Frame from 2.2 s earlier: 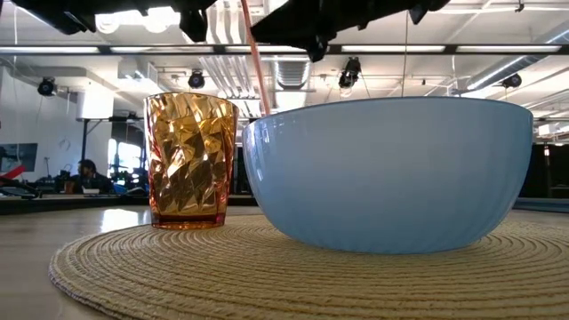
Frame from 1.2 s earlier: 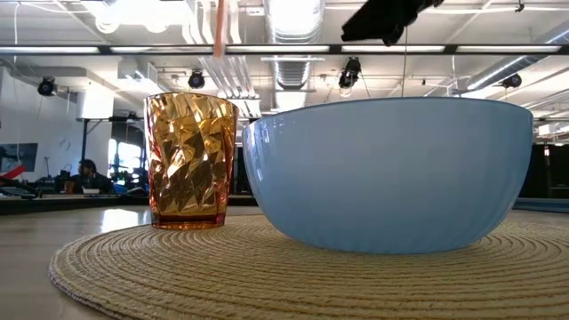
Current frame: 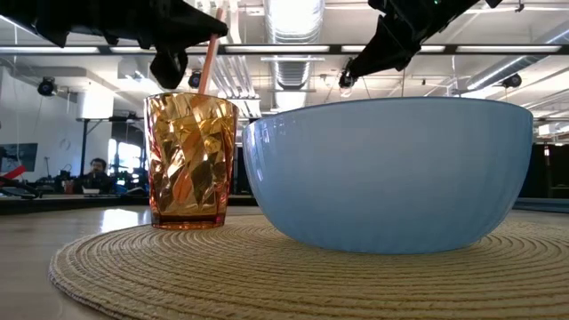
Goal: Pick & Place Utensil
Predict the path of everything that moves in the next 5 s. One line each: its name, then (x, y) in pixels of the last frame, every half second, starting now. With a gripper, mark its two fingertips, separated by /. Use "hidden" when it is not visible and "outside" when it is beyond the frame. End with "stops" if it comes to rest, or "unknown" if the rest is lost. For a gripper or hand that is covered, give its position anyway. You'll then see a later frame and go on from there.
pink straw: (202, 91) (199, 94) (199, 102) (194, 117) (189, 127) stops
robot's left gripper: (226, 26)/(226, 26) (225, 35)/(225, 32) (224, 49)/(222, 35) (217, 72)/(215, 53) (200, 78)/(198, 62) (172, 89)/(171, 75) (142, 63)/(138, 46) (133, 40)/(121, 18) outside outside outside
robot's right gripper: (350, 70)/(351, 74) (350, 70)/(351, 74) (350, 70)/(351, 74) (350, 70)/(351, 75) (350, 69)/(351, 75) (350, 69)/(351, 75) (349, 86)/(356, 93) (357, 95)/(364, 101) (362, 79)/(370, 85) (353, 103)/(362, 107) (351, 149)/(362, 152)

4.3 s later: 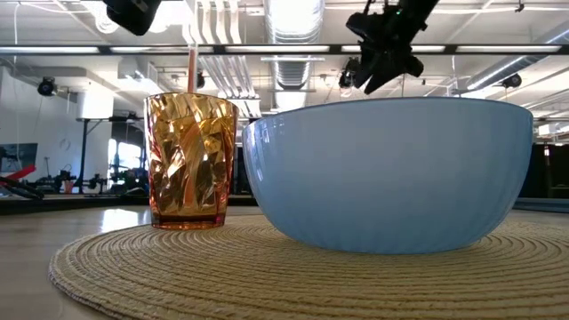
robot's right gripper: (357, 86)/(365, 92) (351, 126)/(361, 130) (352, 169)/(363, 171) (347, 179)/(360, 181) (350, 187)/(363, 187) (345, 193)/(358, 194) (346, 199)/(359, 201) (353, 208)/(365, 209) (359, 208)/(364, 208) (365, 209)/(366, 209) (364, 193)/(364, 193)

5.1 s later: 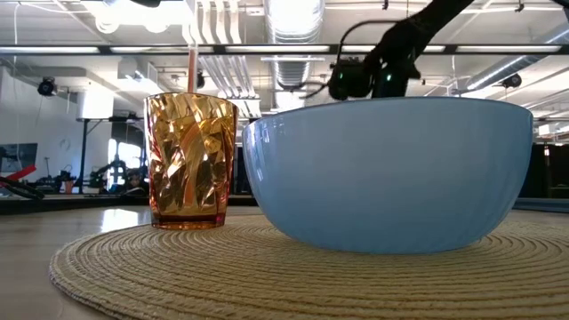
metal spoon: hidden hidden (355, 63) (349, 80) (340, 109) (332, 125) (329, 132) (328, 140) (326, 153) (324, 160) (324, 167)
robot's right gripper: (366, 185)/(366, 185) (363, 106)/(363, 106) (350, 63)/(350, 63) (321, 63)/(321, 64) (317, 96)/(317, 97) (317, 118)/(317, 119) (319, 128)/(319, 128) (317, 122)/(317, 123) (313, 145)/(313, 146) (314, 154)/(314, 154) (314, 154)/(316, 156)

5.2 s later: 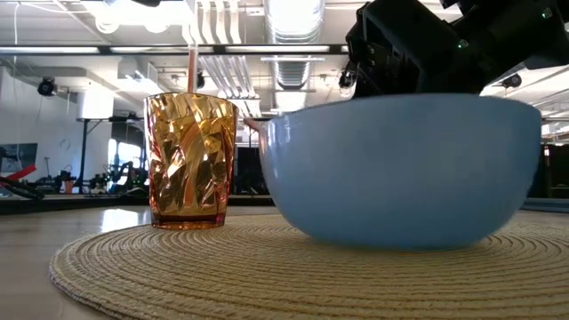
robot's left gripper: outside outside outside outside (140, 10)/(130, 4) (149, 31)/(146, 29) (165, 70)/(161, 68) (172, 106)/(168, 104) (181, 139)/(177, 137) (191, 166)/(184, 165) (190, 189)/(181, 190)
robot's right gripper: (313, 152)/(316, 157) (311, 137)/(316, 146) (316, 77)/(319, 87) (353, 55)/(356, 63) (361, 50)/(364, 58) (362, 52)/(365, 59) (362, 52)/(365, 59) (363, 54)/(366, 62) stops

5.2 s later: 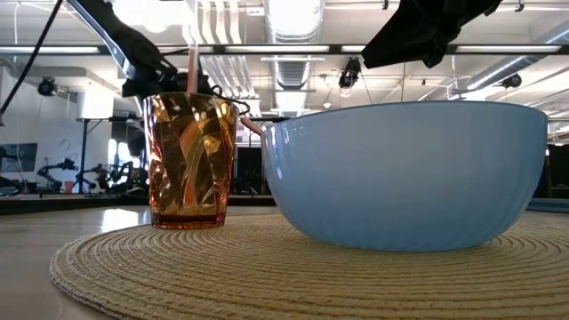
metal fork: hidden hidden hidden (204, 206) hidden hidden hidden hidden (236, 52) (272, 38) (310, 25)
robot's left gripper: (194, 192)/(185, 194) (202, 199)/(192, 202) (200, 214)/(190, 216) (194, 215)/(193, 216) (188, 215)/(188, 215) (179, 184)/(179, 184) (183, 140)/(183, 140) (197, 108)/(197, 108) (227, 59)/(227, 59) (269, 43)/(269, 43) (307, 34)/(307, 34)
robot's right gripper: (364, 56)/(366, 63) (363, 54)/(365, 62) (363, 54)/(365, 62) (363, 54)/(365, 62) (363, 54)/(365, 62) (363, 55)/(365, 62) (366, 38)/(368, 48) (376, 9)/(378, 22) (384, 11)/(387, 25) (384, 21)/(387, 35) outside

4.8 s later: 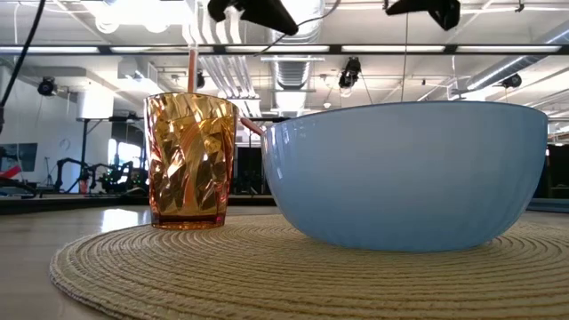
metal fork: (300, 25) (326, 26) (334, 23) (339, 17) (341, 9) (344, 1) (346, 0) (353, 3) (374, 13) (405, 24) (426, 23)
robot's left gripper: (292, 34)/(292, 34) (320, 36)/(319, 37) (329, 28)/(328, 29) (334, 21)/(334, 22) (341, 11)/(341, 12) outside/(347, 0) outside (347, 0)/(346, 2) outside/(344, 5) outside/(333, 10) outside/(320, 1)
robot's right gripper: outside/(388, 14) outside outside/(380, 11) outside/(361, 11) outside/(359, 11) outside outside (362, 3)/(362, 3) (371, 17)/(371, 17) (395, 33)/(395, 33) (423, 29)/(423, 29)

